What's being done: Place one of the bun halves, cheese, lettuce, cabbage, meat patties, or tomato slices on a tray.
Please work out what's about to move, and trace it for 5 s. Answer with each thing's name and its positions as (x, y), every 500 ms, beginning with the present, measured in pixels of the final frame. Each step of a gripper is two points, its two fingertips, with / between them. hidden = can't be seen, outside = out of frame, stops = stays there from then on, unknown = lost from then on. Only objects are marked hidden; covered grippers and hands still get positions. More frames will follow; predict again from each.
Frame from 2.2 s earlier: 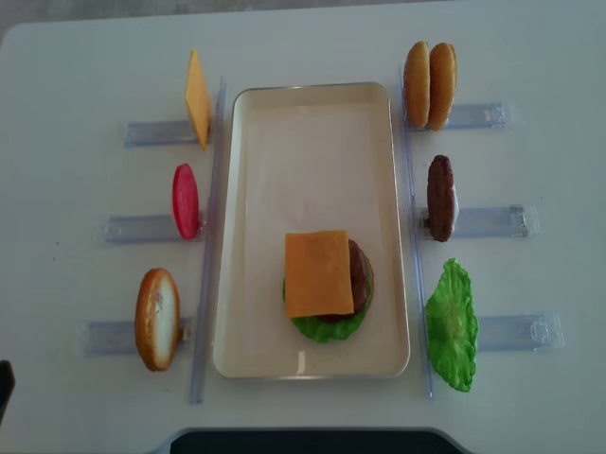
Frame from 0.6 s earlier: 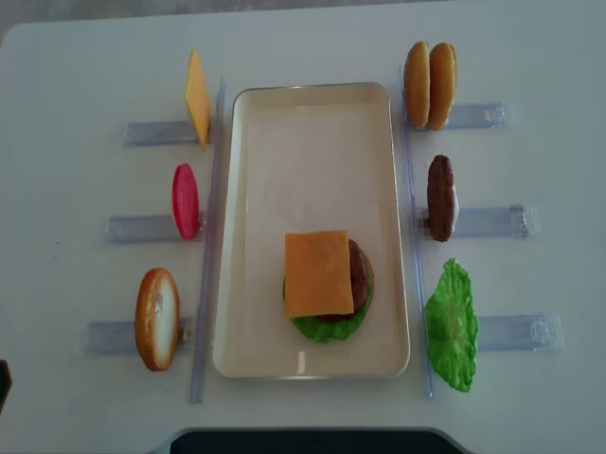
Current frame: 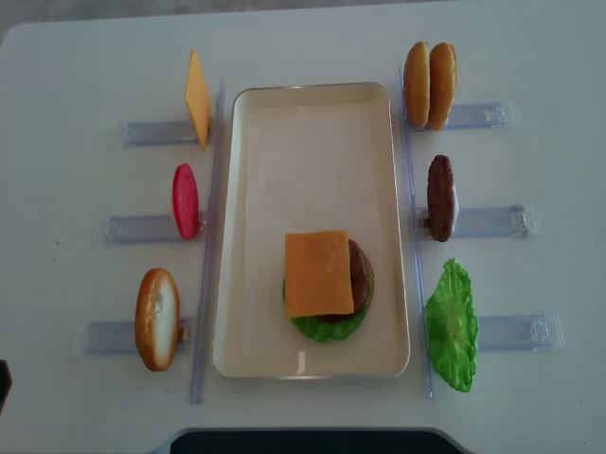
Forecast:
right gripper: outside outside outside (524, 30)/(582, 25) (451, 29)/(523, 23) (396, 52)/(462, 50) (392, 57)/(456, 53) (386, 67)/(449, 62) (381, 64)/(442, 60) (378, 64)/(437, 61) (379, 69)/(438, 65)

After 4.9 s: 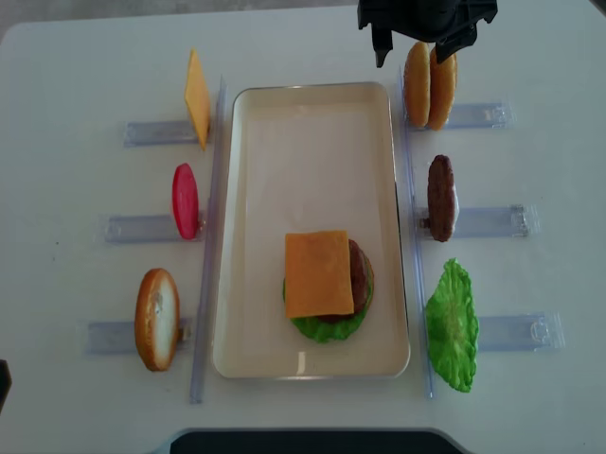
sesame top bun half: (417, 84) (417, 84) (417, 84) (417, 83) (418, 75) (419, 52) (421, 21) (468, 43) (554, 136) (551, 220) (518, 283)
right gripper: (379, 67)/(438, 63) (379, 74)/(437, 70) (381, 86)/(434, 79) (395, 86)/(432, 79) (407, 76)/(432, 70) outside outside (457, 32)/(482, 27) (533, 110)/(559, 123) (539, 202)/(563, 210) (510, 263)/(533, 267)

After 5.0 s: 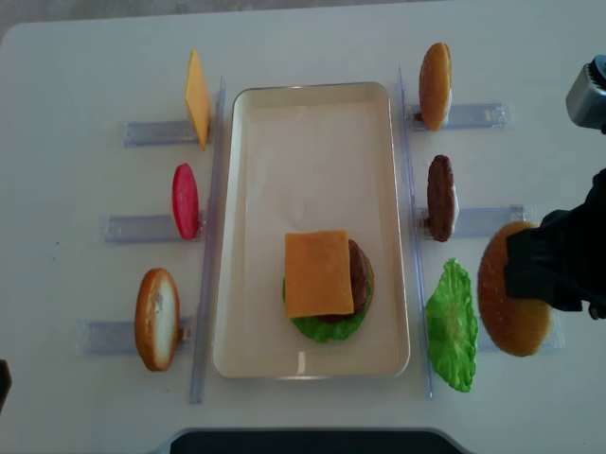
sesame top bun half: (515, 288) (421, 250) (345, 213) (358, 189) (350, 226) (325, 235) (317, 249) (310, 264) (305, 281) (306, 274) (315, 268)
right gripper: (508, 268)/(530, 271) (419, 233)/(440, 239) (346, 198)/(367, 207) (358, 174)/(377, 183) (351, 211)/(369, 219) (330, 219)/(350, 229) (321, 234)/(341, 244) (312, 249)/(333, 259) (308, 266)/(329, 274) (309, 258)/(330, 268) (320, 254)/(339, 263)

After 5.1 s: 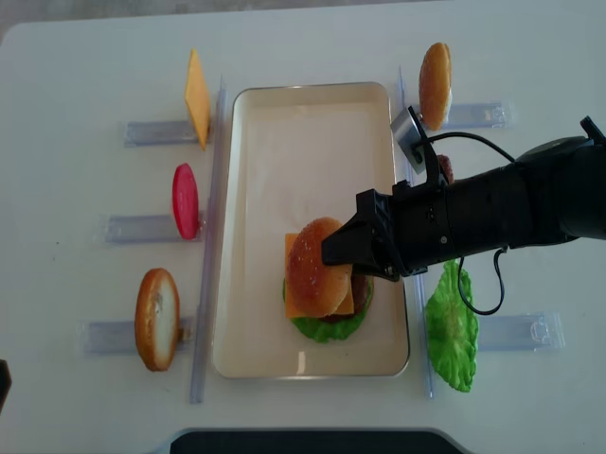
sesame top bun half: (318, 267) (321, 267) (322, 269) (319, 273) (322, 280) (323, 279) (324, 271) stops
right gripper: (323, 253)/(342, 262) (325, 253)/(344, 263) (326, 253)/(345, 264) (322, 256)/(343, 268) (314, 252)/(351, 273) (310, 246)/(354, 269) (314, 235)/(356, 252) (323, 217)/(361, 223) (365, 132)/(396, 130) (437, 19)/(457, 17) outside

